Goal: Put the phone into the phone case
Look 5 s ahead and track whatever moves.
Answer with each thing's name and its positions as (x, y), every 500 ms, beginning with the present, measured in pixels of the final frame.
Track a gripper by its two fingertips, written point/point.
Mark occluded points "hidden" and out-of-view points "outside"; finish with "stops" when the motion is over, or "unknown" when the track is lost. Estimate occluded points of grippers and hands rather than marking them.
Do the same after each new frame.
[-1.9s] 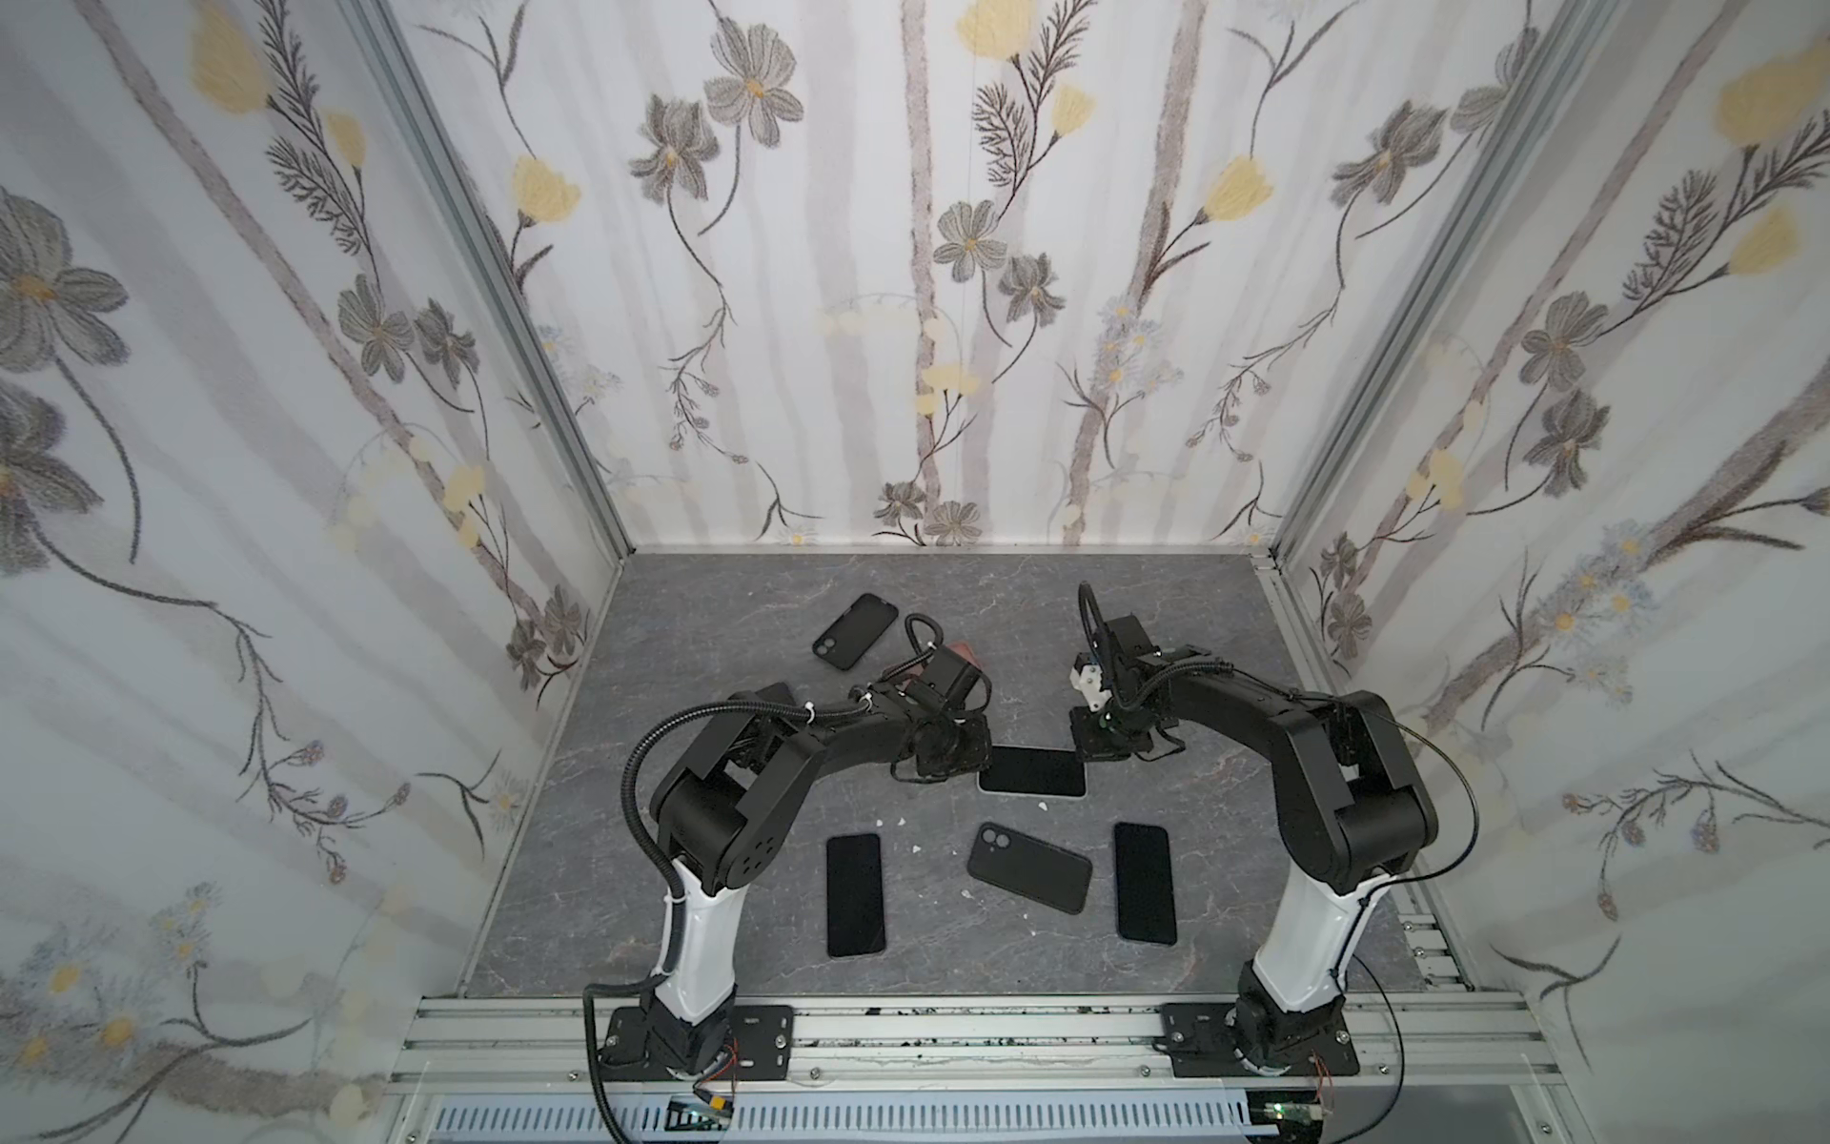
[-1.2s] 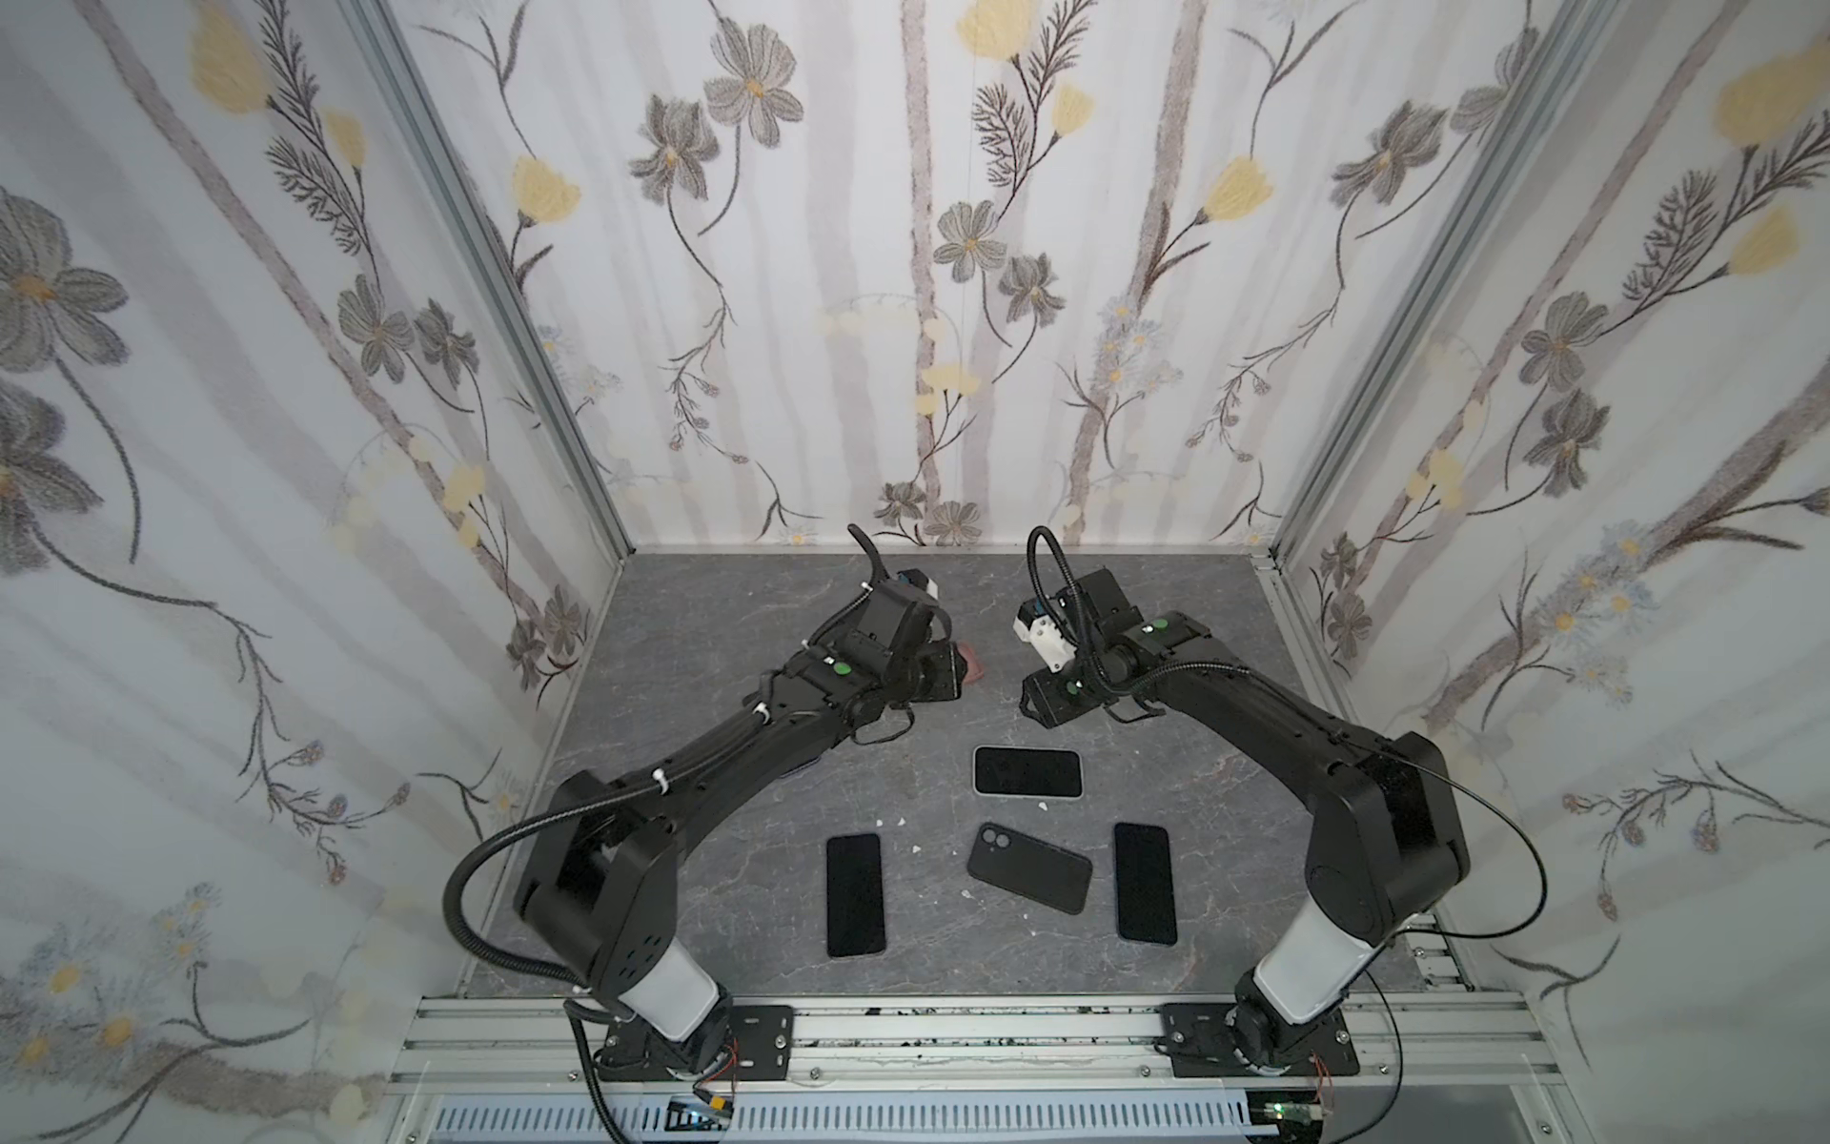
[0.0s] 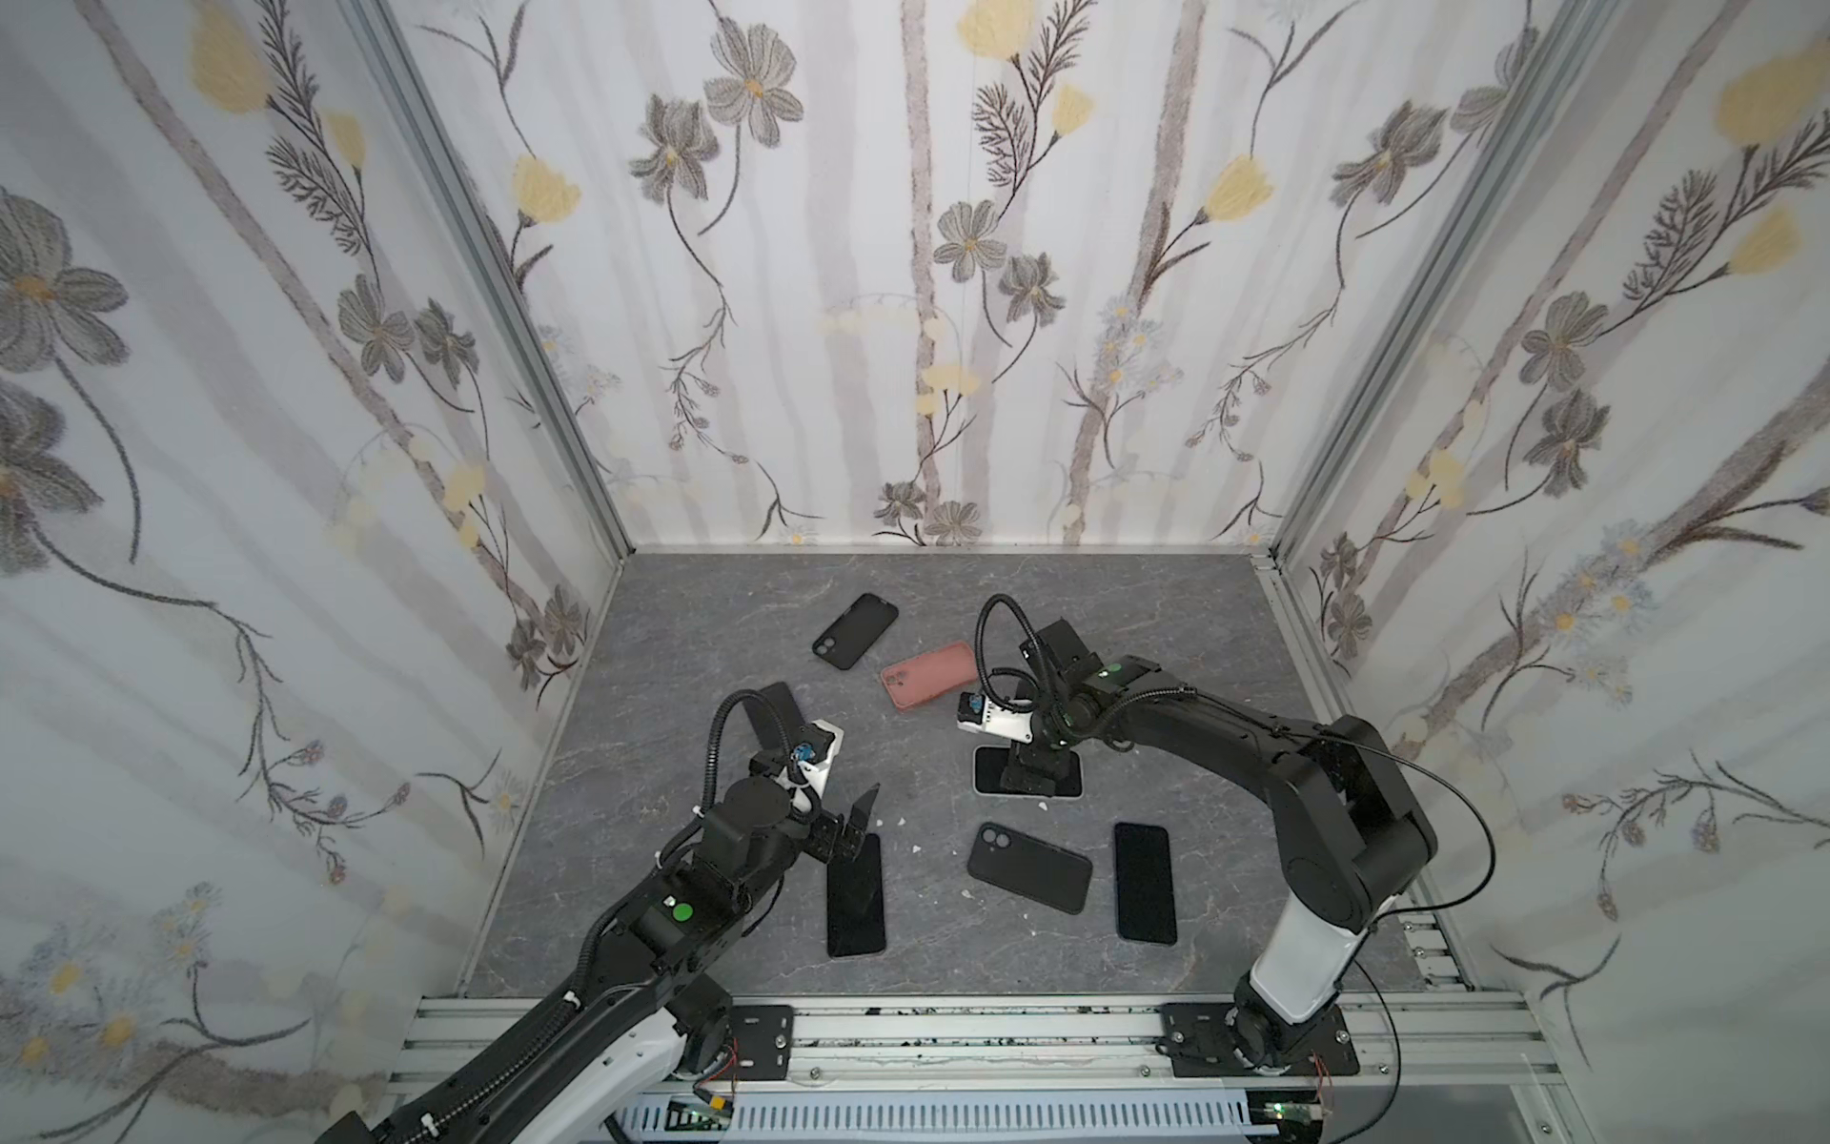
phone in light-edged case: (1029, 772) (1029, 772) (1031, 766) (1035, 755) (1092, 709) (1184, 666) (1189, 672) (1189, 672) (1189, 672) (1189, 672) hidden
robot's right gripper: (1005, 786)/(1005, 720) (1023, 800)/(1019, 737) (1028, 805)/(1025, 750) (1037, 781)/(1040, 741) (1081, 729)/(1103, 698) (1159, 677)/(1196, 663) (1165, 683)/(1213, 671) (1166, 659)/(1222, 646) (1173, 635)/(1232, 618) (1135, 623)/(1194, 593) (1050, 712)/(1082, 648)

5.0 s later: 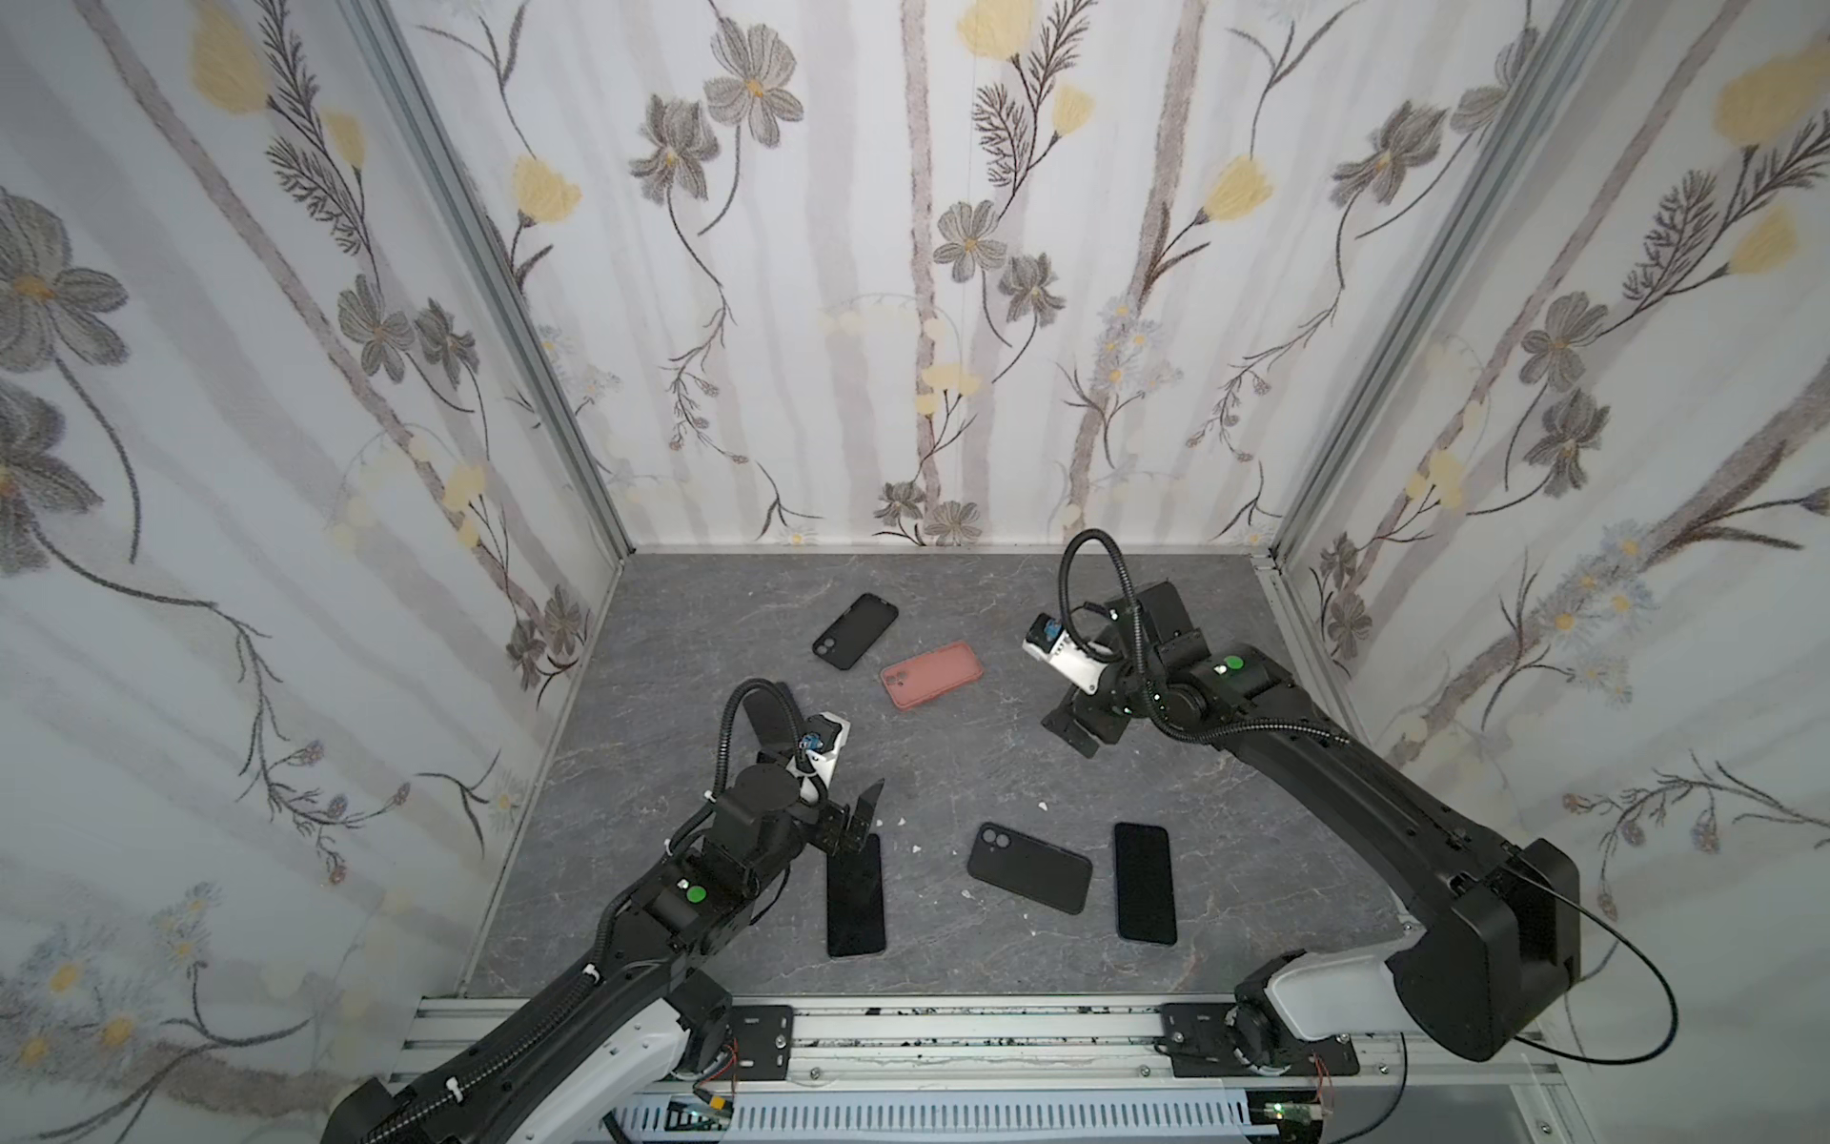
black phone with blue edge: (1144, 881) (1144, 881) (1144, 881) (1144, 881) (1144, 881) (1144, 881) (1144, 878) (1132, 853) (1127, 814) (1076, 781) (1027, 764)
robot's left gripper: (810, 747)/(878, 782) (835, 750)/(894, 803) (856, 750)/(911, 811) (908, 751)/(953, 820) (916, 764)/(958, 835) (919, 768)/(959, 841) (923, 743)/(972, 809) (939, 729)/(1001, 771) (999, 713)/(1057, 737) (1035, 713)/(1075, 718) (1003, 716)/(1017, 717)
robot's right gripper: (1046, 725)/(1075, 659) (1030, 877)/(1023, 799) (1030, 825)/(1089, 789) (1118, 889)/(1193, 897) (1113, 908)/(1178, 916) (1114, 916)/(1173, 918) (1117, 915)/(1163, 914) (1107, 885)/(1152, 882) (1101, 848)/(1145, 847) (1045, 802)/(1084, 786) (1002, 802)/(1035, 776)

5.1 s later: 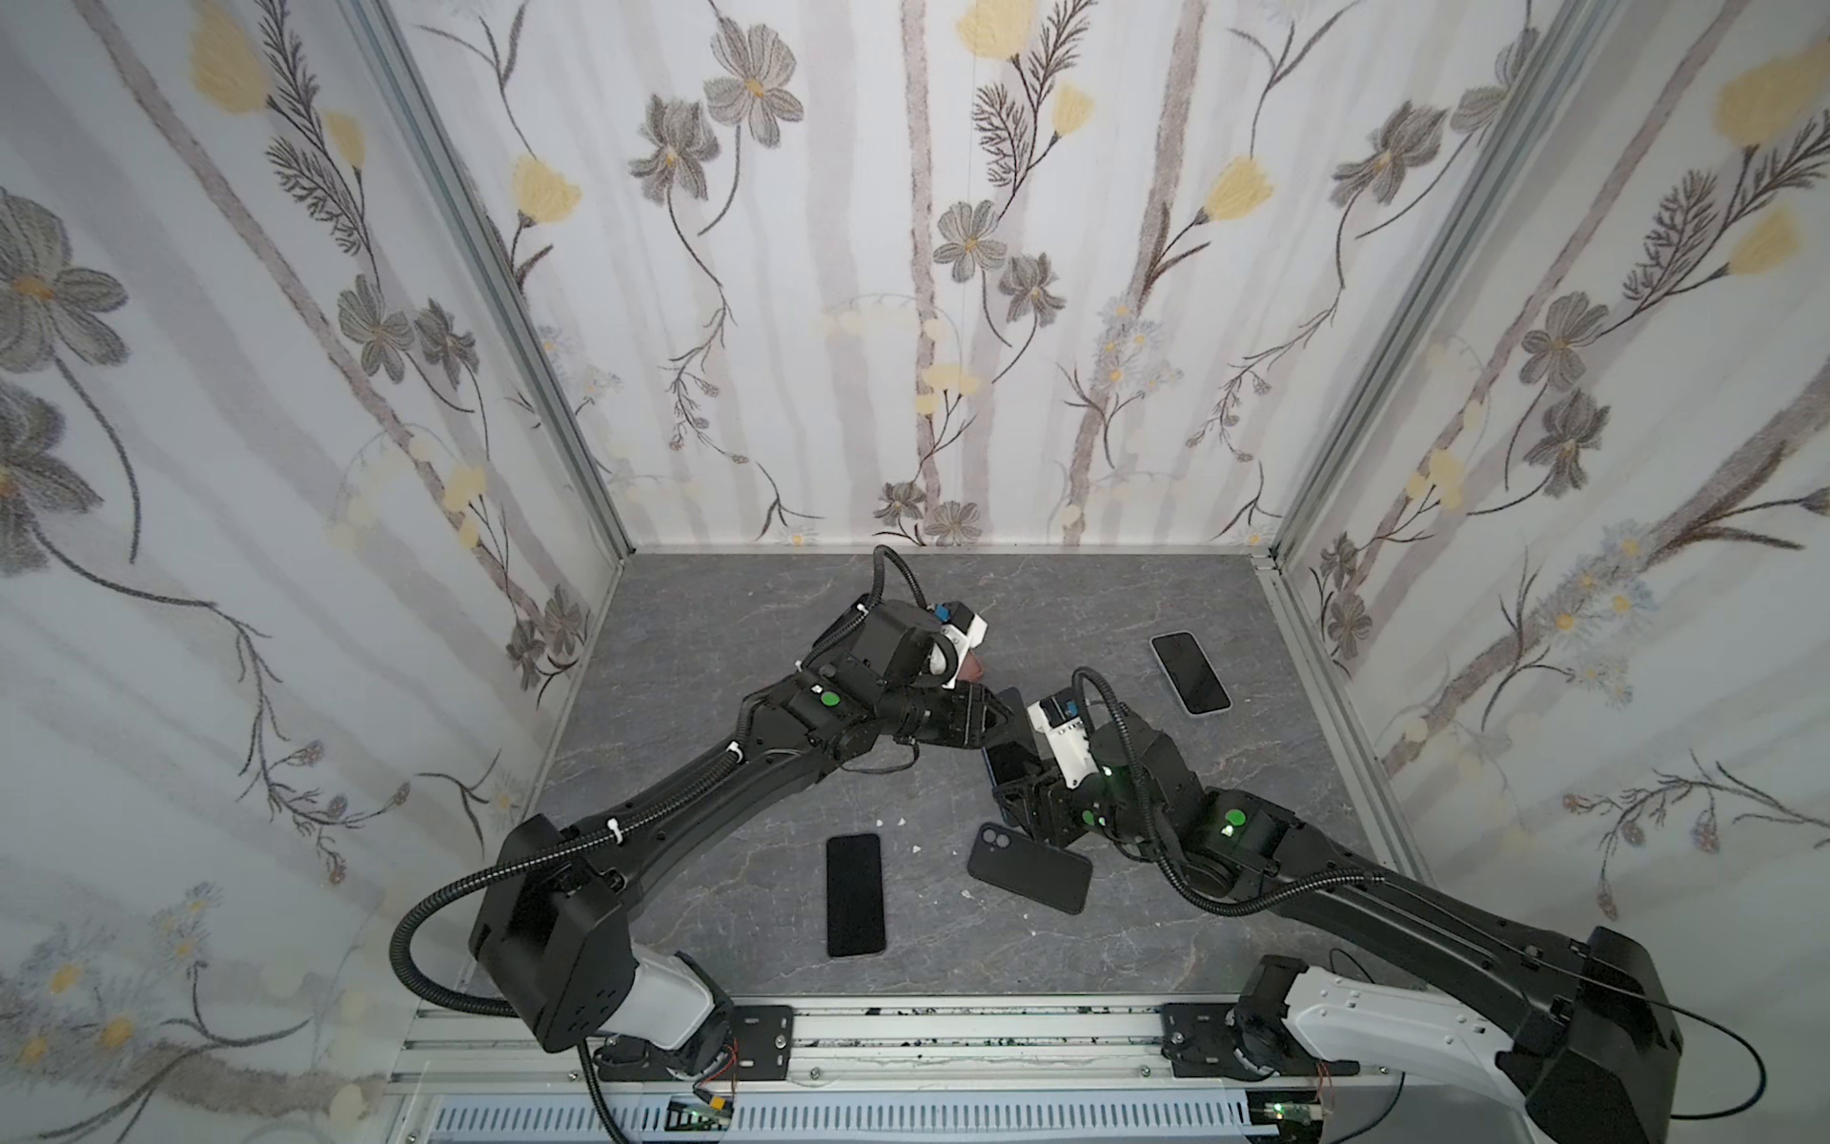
black phone with blue edge: (1018, 761) (998, 746) (936, 672) (905, 640) (889, 629) (898, 634) (941, 639) (1021, 715) (1080, 827) (1084, 861) (1078, 863)
robot's left gripper: (997, 718)/(1016, 719) (996, 719)/(1001, 720) (933, 646)/(936, 647) (855, 597)/(858, 599) (858, 598)/(860, 601) (853, 609)/(854, 614) (760, 582)/(801, 597) (813, 644)/(864, 636) (897, 743)/(947, 743) (927, 800)/(970, 803) (943, 823)/(984, 824)
robot's right gripper: (996, 801)/(1029, 774) (978, 797)/(1008, 764) (945, 731)/(1000, 683) (937, 682)/(956, 641) (921, 671)/(917, 648) (927, 673)/(926, 669) (961, 650)/(962, 648) (1034, 727)/(1036, 727) (1090, 841)/(1093, 842) (1070, 882)/(1072, 883) (1072, 864)/(1074, 865)

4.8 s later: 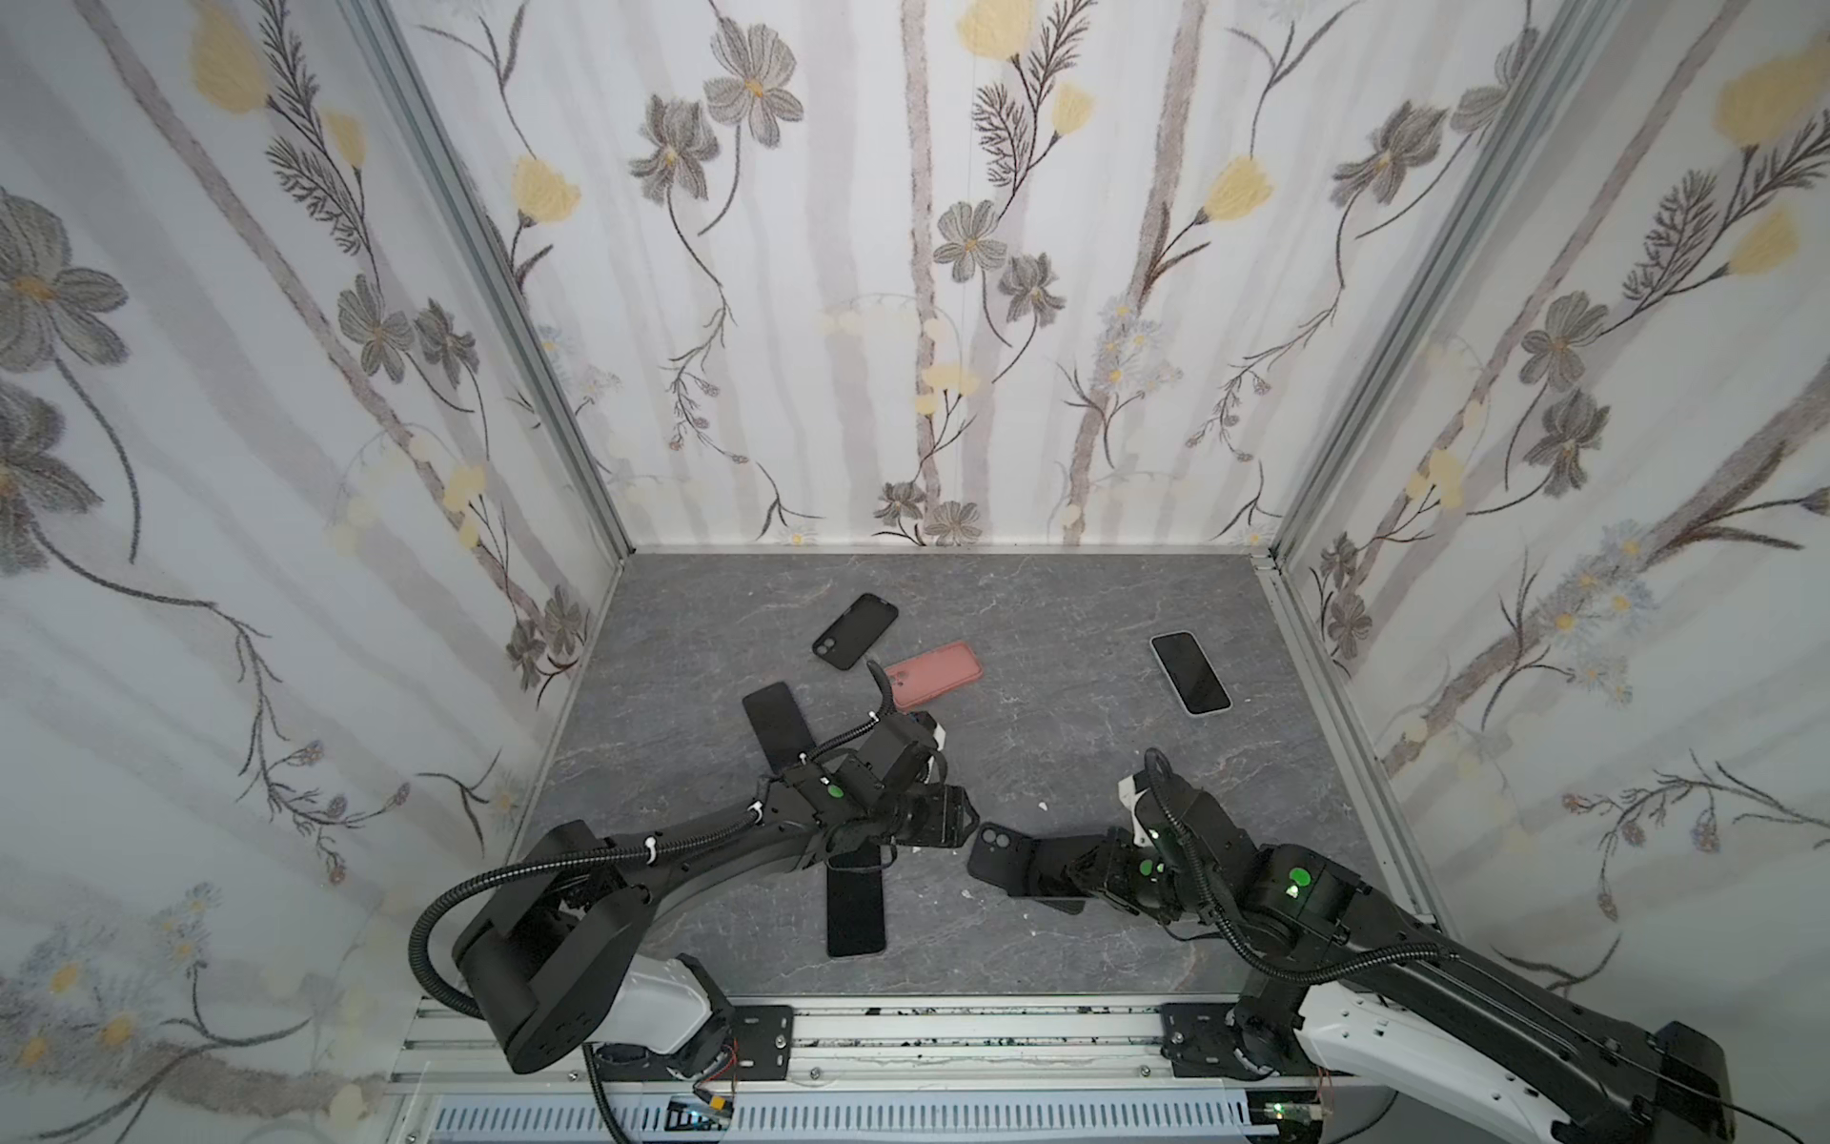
black phone with blue edge: (1084, 867) (1069, 858) (1055, 849) (1041, 838) (1027, 827) (1014, 818) (1008, 820) (1003, 821) (1001, 821) (1010, 823) (1019, 824)
dark grey phone case: (1029, 867) (1028, 867) (1026, 867) (1022, 851) (1018, 836) (1014, 824) (1010, 827) (1006, 829) (1002, 827) (1010, 827) (1019, 827)
robot's right gripper: (1066, 876)/(1068, 877) (1071, 866)/(1073, 867) (1062, 860)/(1064, 861) (1031, 815)/(1032, 816) (1026, 819)/(1028, 820) (1023, 827)/(1025, 827) (1018, 826)/(1019, 827) (1019, 827)/(1020, 827) (1017, 829)/(1020, 830) (1026, 827)/(1038, 831) (1044, 817)/(1070, 822)

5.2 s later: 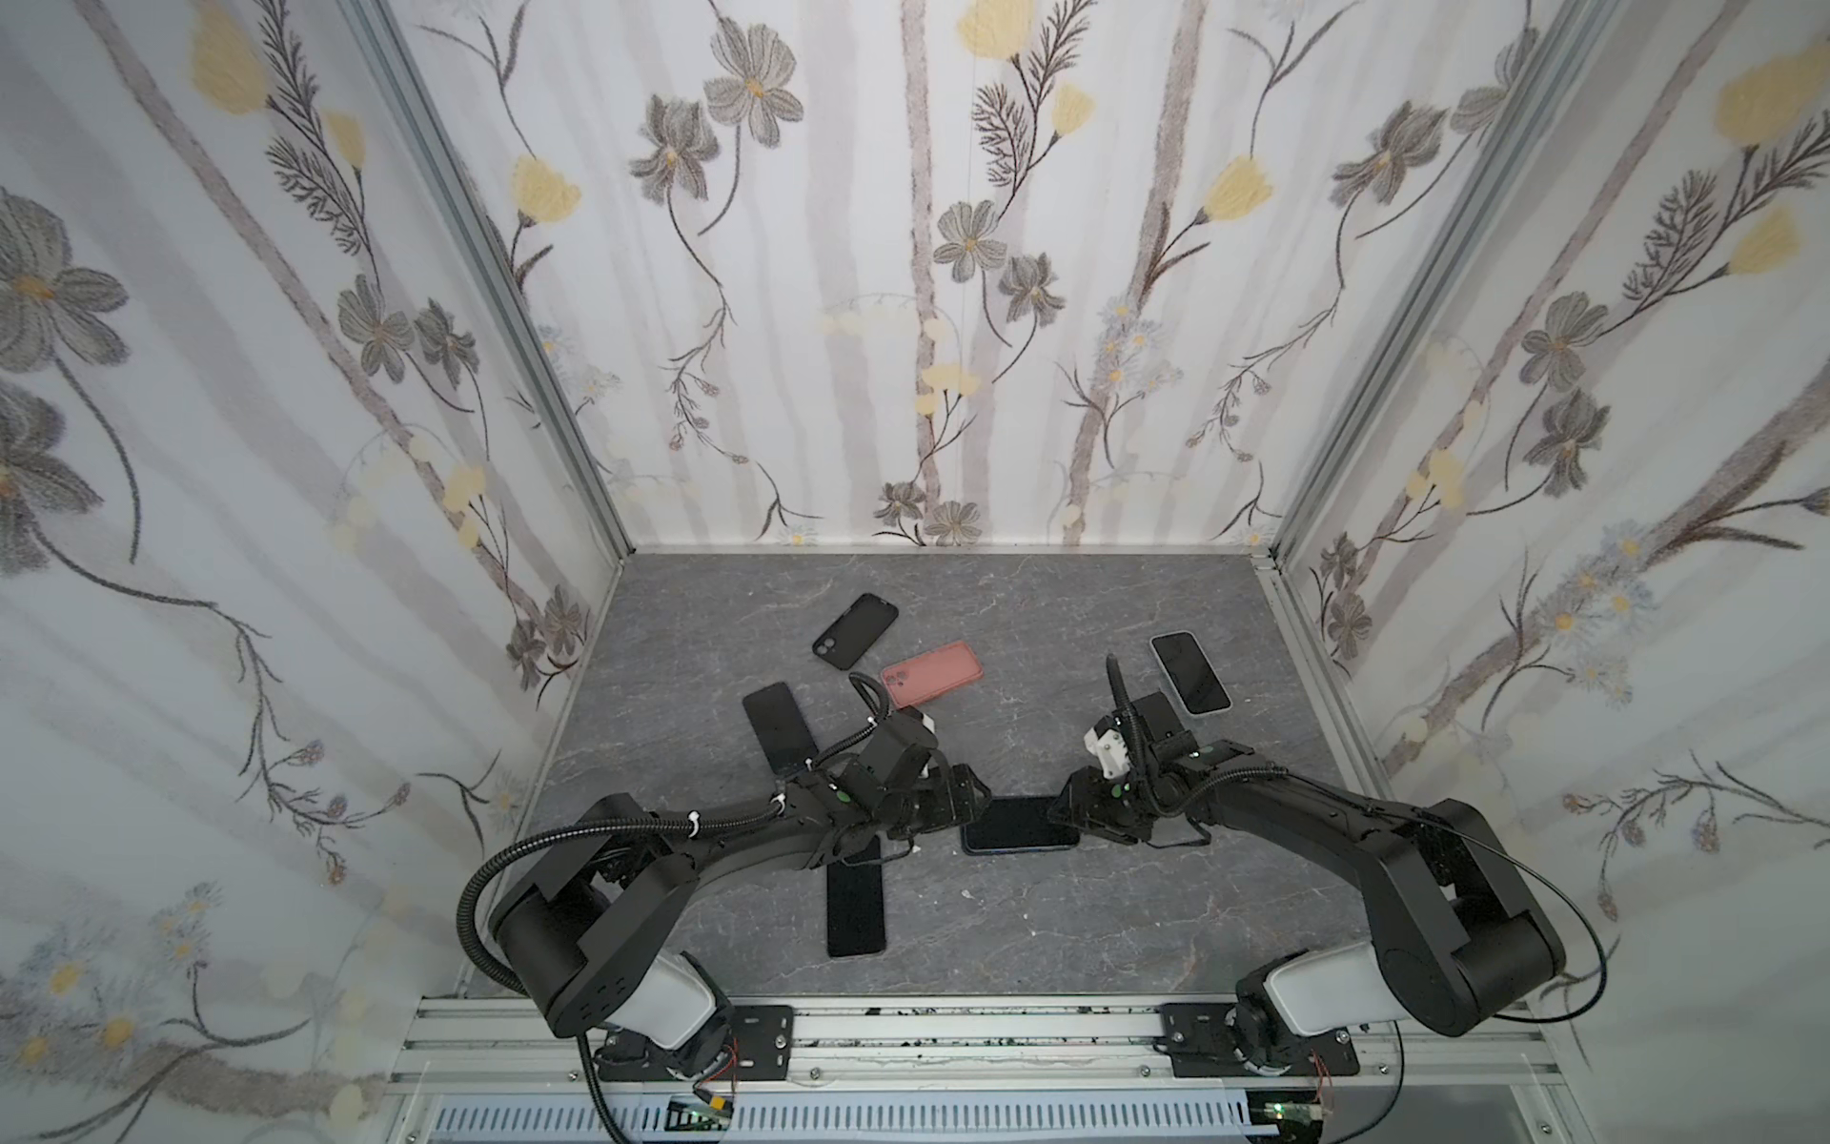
robot's left gripper: (940, 808)/(988, 793) (935, 820)/(981, 805) (938, 831)/(982, 817) (942, 831)/(985, 816) (935, 832)/(978, 818) (936, 828)/(973, 817) (934, 839)/(967, 830) stops

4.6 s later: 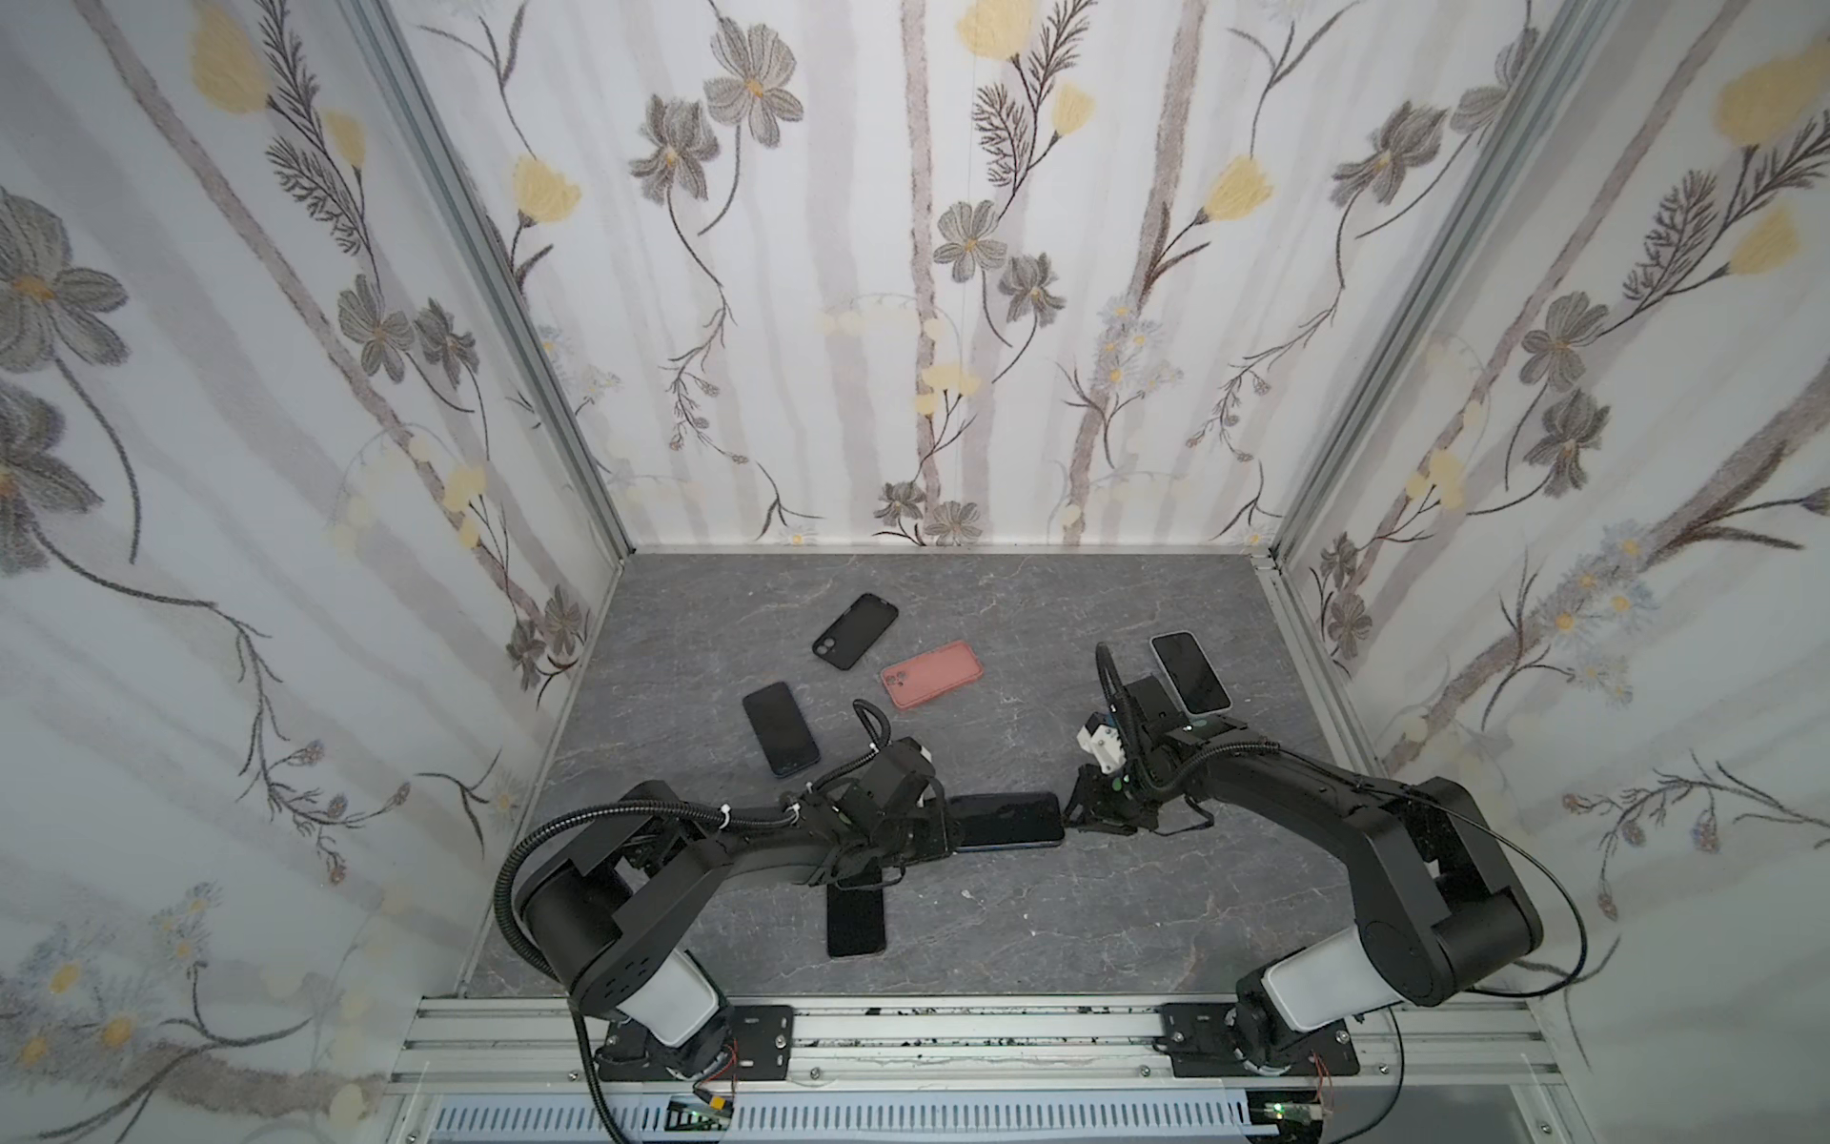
robot's left gripper: (947, 838)/(960, 835) (948, 840)/(961, 837) (947, 828)/(957, 826) (942, 830)/(963, 827) (947, 828)/(971, 825) (947, 829)/(970, 826) (946, 828)/(969, 825) (947, 827)/(962, 826) (946, 824)/(965, 822) (950, 795)/(975, 793) (952, 813)/(973, 811)
robot's right gripper: (1059, 824)/(1071, 825) (1051, 849)/(1058, 850) (1050, 858)/(1056, 860) (1059, 820)/(1074, 822) (1049, 821)/(1059, 824) (1048, 819)/(1055, 821) (1044, 823)/(1048, 825) (1049, 829)/(1051, 831) (1054, 808)/(1069, 813) (1068, 820)/(1074, 821) (1060, 831)/(1060, 831)

